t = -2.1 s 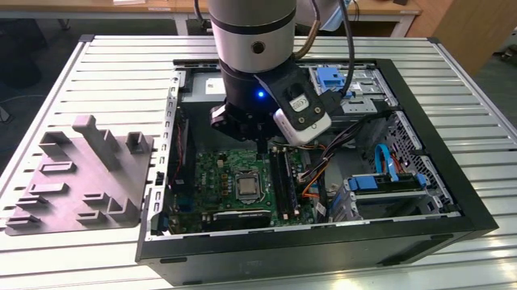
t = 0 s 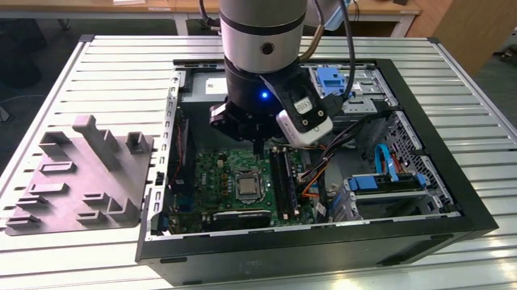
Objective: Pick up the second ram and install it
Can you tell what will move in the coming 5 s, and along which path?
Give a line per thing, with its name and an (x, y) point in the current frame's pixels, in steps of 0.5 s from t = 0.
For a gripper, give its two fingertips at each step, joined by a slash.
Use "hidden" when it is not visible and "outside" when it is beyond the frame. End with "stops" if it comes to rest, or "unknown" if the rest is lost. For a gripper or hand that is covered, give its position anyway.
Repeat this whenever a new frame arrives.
gripper: (261, 154)/(260, 154) (261, 155)/(260, 155) (263, 156)/(262, 156) (266, 156)/(265, 157) (270, 157)/(269, 157) (272, 158)/(271, 158) (274, 159)/(273, 159) (276, 161)/(275, 161) (280, 162)/(280, 162) stops

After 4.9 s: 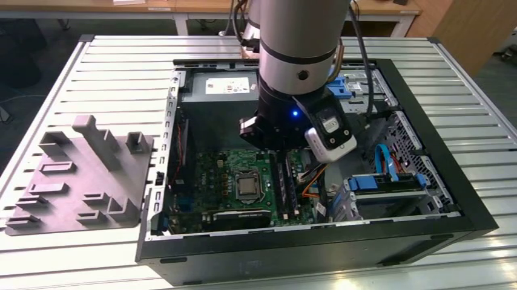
gripper: (282, 162)/(281, 163) (284, 163)/(283, 163) (285, 164)/(284, 164) (286, 166)/(285, 166) (286, 169)/(285, 169) (286, 171)/(285, 171) stops

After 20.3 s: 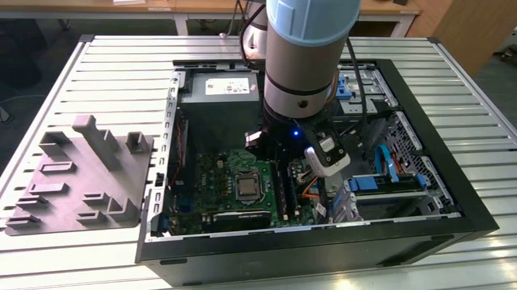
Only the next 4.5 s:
gripper: (286, 170)/(281, 170) (286, 170)/(282, 170) (284, 170)/(284, 170) (284, 169)/(284, 169) (283, 167)/(283, 167) (282, 164)/(282, 164) (282, 160)/(281, 160) (281, 157)/(281, 157) stops

